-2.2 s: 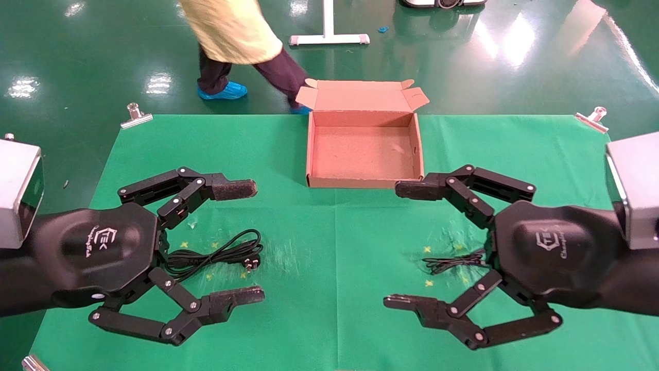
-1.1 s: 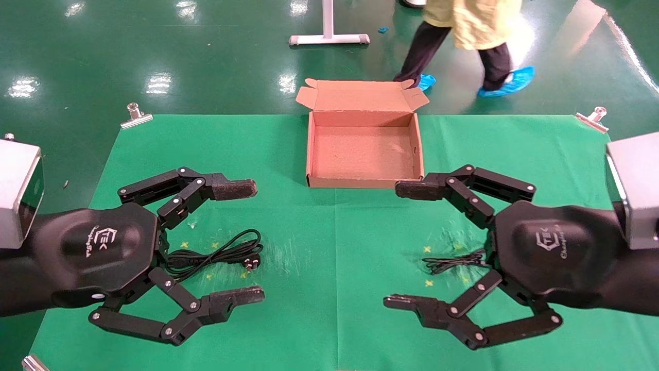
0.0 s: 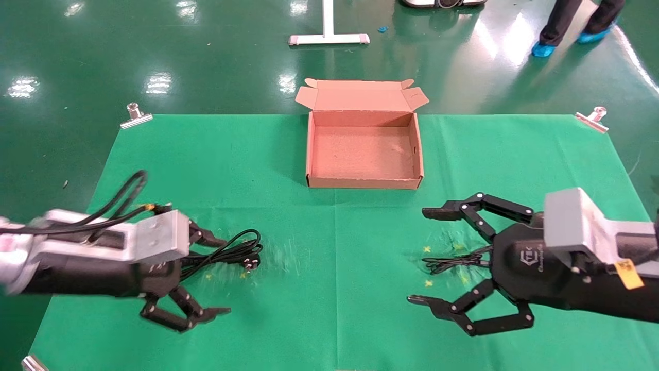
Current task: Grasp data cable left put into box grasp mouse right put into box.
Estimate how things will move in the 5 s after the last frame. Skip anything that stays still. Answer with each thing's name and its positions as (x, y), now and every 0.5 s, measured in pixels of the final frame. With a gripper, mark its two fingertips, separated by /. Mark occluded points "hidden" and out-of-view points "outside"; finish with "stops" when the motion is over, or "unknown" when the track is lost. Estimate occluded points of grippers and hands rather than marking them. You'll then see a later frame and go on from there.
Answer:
coiled black power cable: (209, 258) (209, 258) (209, 255) (210, 257) (210, 256) (210, 256) (210, 256) (210, 256) (210, 255) (211, 250) (213, 238)
robot's left gripper: (223, 301)/(223, 249) (206, 269)/(204, 227) (202, 252)/(196, 213) (208, 260)/(202, 219) (214, 259)/(209, 219) (213, 258)/(208, 219) (213, 258)/(208, 218) (213, 258)/(208, 218) (213, 258)/(208, 219) (214, 255)/(209, 222) (214, 248)/(212, 229)
robot's right gripper: (423, 291)/(433, 225) (428, 290)/(438, 225) (432, 288)/(442, 223) (429, 287)/(439, 223) (433, 286)/(443, 223) (443, 292)/(452, 234) (458, 292)/(465, 245) (449, 278)/(457, 237) (448, 272)/(457, 233) (447, 271)/(455, 236) (445, 264)/(451, 242)

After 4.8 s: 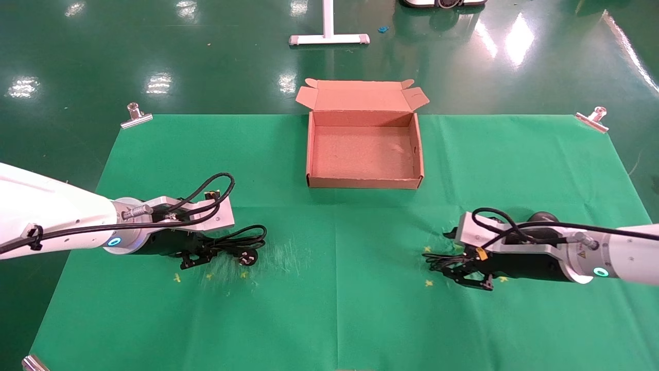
coiled black power cable: (213, 245) (212, 224) (211, 203) (235, 184) (297, 168) (358, 151) (360, 164) stops
black wired mouse: (525, 238) (523, 235) (521, 231) (522, 216) (527, 186) (531, 155) (474, 93) (379, 125) (356, 150) (345, 160) (341, 159)
robot's left gripper: (214, 251)/(211, 226) (214, 243)/(213, 234) (212, 232)/(211, 226) (261, 157)/(260, 152) (350, 146)/(349, 141) (351, 142)/(350, 135) (250, 79)/(242, 62) (167, 64)/(145, 29) (167, 70)/(138, 27) stops
robot's right gripper: (446, 267)/(452, 239) (445, 259)/(448, 247) (448, 248)/(448, 245) (474, 157)/(475, 154) (520, 80)/(522, 77) (523, 59)/(525, 56) (473, 25)/(475, 22) (373, 60)/(374, 56) (353, 108)/(354, 105) (364, 124)/(365, 120) (362, 132)/(366, 118)

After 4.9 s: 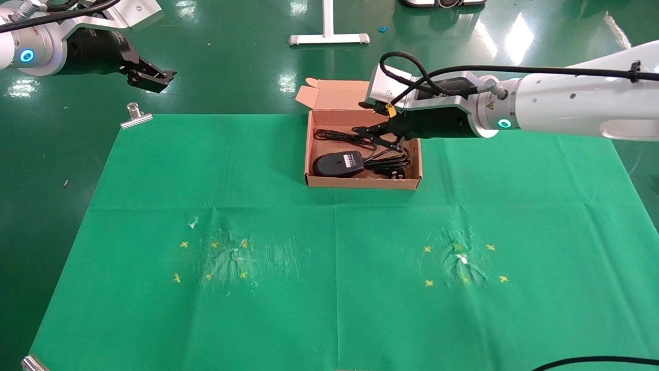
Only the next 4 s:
robot's left gripper: (166, 71)/(137, 27) (166, 71)/(137, 27) (166, 71)/(137, 27) (167, 72)/(138, 28) (199, 125)/(174, 88) (244, 187)/(224, 152) (273, 228)/(257, 185) (270, 265)/(261, 199) (244, 294)/(241, 203)
robot's right gripper: (362, 128)/(366, 117) (359, 157)/(368, 129) (362, 187)/(378, 144) (374, 221)/(389, 165) (396, 273)/(405, 196) (403, 288)/(410, 204) stops

